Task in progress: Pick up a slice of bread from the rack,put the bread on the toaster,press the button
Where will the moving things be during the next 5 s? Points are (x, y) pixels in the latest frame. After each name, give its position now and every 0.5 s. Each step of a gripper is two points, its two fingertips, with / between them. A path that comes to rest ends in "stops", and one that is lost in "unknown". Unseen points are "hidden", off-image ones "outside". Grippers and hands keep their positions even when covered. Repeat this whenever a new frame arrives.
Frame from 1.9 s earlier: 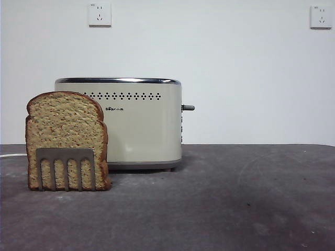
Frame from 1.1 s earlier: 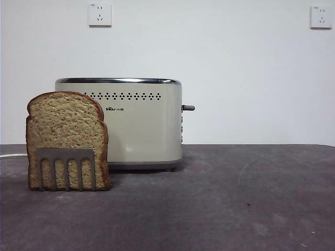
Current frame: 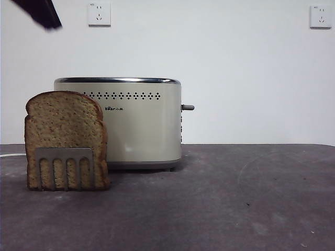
slice of brown bread: (68, 142) (68, 142) (67, 142) (70, 125) (90, 49) (108, 34) (114, 59) (115, 87) stops
left gripper: (49, 29)/(59, 27) (71, 114)/(85, 103) (70, 114)/(76, 109) (73, 97)/(75, 95) outside (112, 34)/(114, 32) (117, 42)/(119, 41) (122, 63)/(124, 62) outside outside outside
right gripper: outside outside outside outside outside outside outside outside (222, 33)/(222, 31) (199, 51)/(198, 49) (190, 86)/(190, 84)

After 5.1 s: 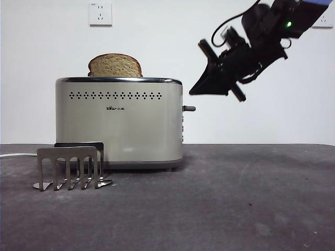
slice of brown bread: (115, 87) (115, 96) (115, 109) (115, 107) (114, 93) (112, 88) stops
gray toaster lever: (189, 109) (189, 118) (189, 132) (189, 129) (189, 114) (189, 109) stops
right gripper: (190, 94)/(189, 92) (185, 114)/(184, 112) (185, 128)/(185, 125) (186, 125)/(186, 123) (191, 110)/(190, 108) outside outside outside outside outside outside

